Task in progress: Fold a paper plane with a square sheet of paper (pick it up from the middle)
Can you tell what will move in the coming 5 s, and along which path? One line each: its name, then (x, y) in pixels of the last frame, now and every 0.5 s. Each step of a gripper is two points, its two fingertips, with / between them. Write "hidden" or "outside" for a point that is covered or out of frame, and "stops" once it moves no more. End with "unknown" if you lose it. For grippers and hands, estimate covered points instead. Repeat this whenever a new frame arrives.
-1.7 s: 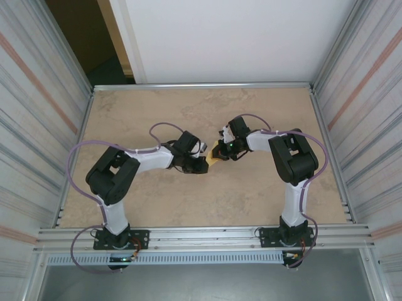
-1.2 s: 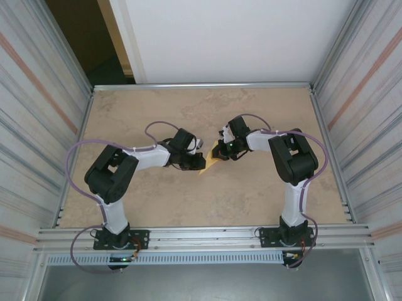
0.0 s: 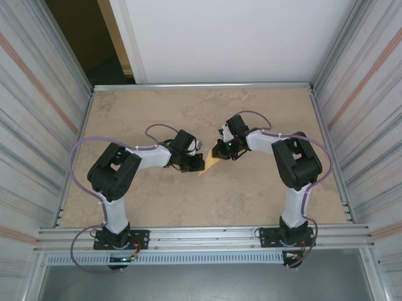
robot's left gripper: (204, 168)/(204, 168) (204, 168)/(204, 168) (205, 166)/(205, 166) (204, 170)/(205, 170) (202, 171)/(202, 171) (196, 174)/(196, 174) (205, 166)/(205, 166) (204, 167)/(204, 167) (204, 167)/(204, 167) (204, 167)/(204, 167) (208, 160)/(209, 160)
robot's right gripper: (212, 156)/(213, 156) (207, 163)/(208, 163) (208, 162)/(208, 162) (207, 162)/(208, 162) (207, 162)/(208, 162) (207, 161)/(207, 162) (207, 161)/(207, 161) (209, 159)/(209, 159) (219, 147)/(224, 148) (220, 149)/(233, 151) (225, 150)/(232, 151)

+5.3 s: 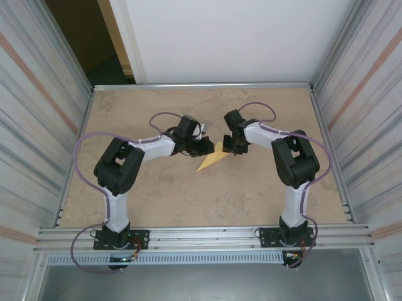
robot's left gripper: (214, 151)/(215, 151) (214, 157)/(215, 157) (214, 159)/(215, 158) (213, 160)/(214, 160) (213, 160)/(213, 160) (213, 161)/(213, 161) (214, 161)/(214, 161) (213, 161)/(214, 161) (214, 161)/(214, 161) (218, 157)/(218, 157) (217, 160)/(217, 160)
robot's right gripper: (226, 151)/(232, 151) (227, 151)/(233, 151) (227, 151)/(233, 151) (225, 146)/(231, 147) (217, 151)/(217, 151) (220, 155)/(220, 155) (241, 145)/(241, 145) (221, 151)/(221, 151) stops

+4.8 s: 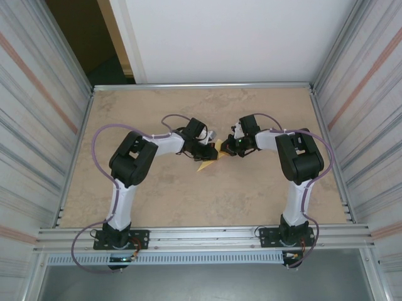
yellow folded paper plane: (217, 152) (217, 152) (217, 152) (217, 152) (220, 154) (221, 155) (222, 155) (217, 153) (210, 150) (199, 148) (192, 153)
robot's left gripper: (218, 160)/(218, 160) (209, 163)/(209, 163) (199, 169)/(200, 169) (203, 164)/(203, 164) (190, 155)/(195, 154) (165, 155)/(181, 152) (161, 159)/(177, 155) (161, 160)/(178, 156) (158, 160)/(175, 155) (149, 162)/(163, 153) (156, 162)/(167, 153)
robot's right gripper: (221, 151)/(221, 151) (221, 151)/(221, 151) (221, 151)/(221, 151) (221, 151)/(221, 151) (220, 148)/(226, 150) (213, 149)/(227, 150) (213, 151)/(225, 153) (218, 154)/(226, 155) (224, 151)/(224, 151) (200, 143)/(200, 143) (196, 149)/(196, 149)

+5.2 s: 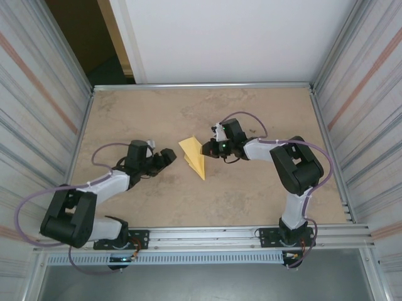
yellow folded paper plane: (194, 156) (203, 157) (207, 157) (210, 156) (209, 155) (208, 154) (206, 154) (203, 157) stops
robot's left gripper: (165, 165)/(176, 156) (183, 161)/(190, 155) (191, 159)/(196, 155) (196, 159)/(201, 156) (201, 157)/(204, 155) (200, 155)/(200, 155) (194, 156)/(194, 156) stops
robot's right gripper: (201, 151)/(201, 152) (209, 155)/(210, 155) (214, 154)/(215, 154) (216, 155)/(217, 155) (216, 154)/(217, 155) (217, 149)/(218, 149) (218, 151)/(219, 152) (215, 154)/(221, 156) (205, 161)/(213, 161) (201, 166)/(209, 166) (198, 168)/(208, 166)

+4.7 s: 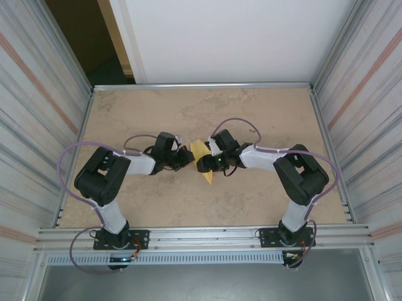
yellow folded paper plane: (203, 159) (203, 159) (204, 159) (204, 159) (203, 157) (203, 158) (203, 159) (203, 159) (210, 145) (215, 136) (216, 137)
robot's left gripper: (195, 159)/(195, 159) (196, 159)/(196, 159) (197, 158)/(197, 158) (197, 158)/(197, 158) (197, 158)/(197, 158) (196, 158)/(196, 158) (196, 158)/(196, 158) (196, 158)/(196, 158) (184, 156)/(188, 152) (158, 156)/(173, 149) (155, 159)/(173, 151)
robot's right gripper: (198, 168)/(208, 167) (199, 167)/(209, 165) (200, 168)/(209, 166) (197, 170)/(208, 167) (201, 168)/(209, 165) (201, 166)/(209, 164) (203, 165)/(209, 164) (204, 167)/(208, 166) (211, 159)/(212, 159) (216, 139)/(218, 139) (216, 143)/(221, 142)

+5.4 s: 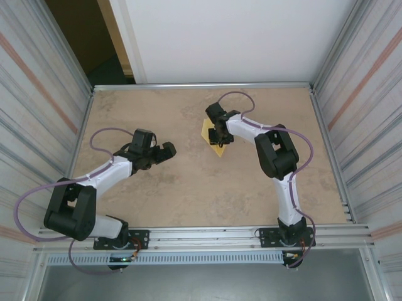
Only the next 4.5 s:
robot's left gripper: (155, 159)/(173, 151) (155, 159)/(173, 151) (155, 160)/(173, 152) (155, 161)/(173, 153) (154, 158)/(172, 151) (131, 142)/(152, 135) (106, 154)/(128, 146) (119, 146)/(140, 145) (122, 145)/(143, 145) (123, 141)/(144, 142)
robot's right gripper: (215, 142)/(222, 141) (213, 137)/(222, 137) (213, 136)/(222, 136) (213, 135)/(221, 135) (212, 127)/(221, 127) (249, 114)/(269, 119) (291, 142)/(312, 153) (277, 137)/(299, 142) (271, 140)/(291, 143) (271, 139)/(291, 142)

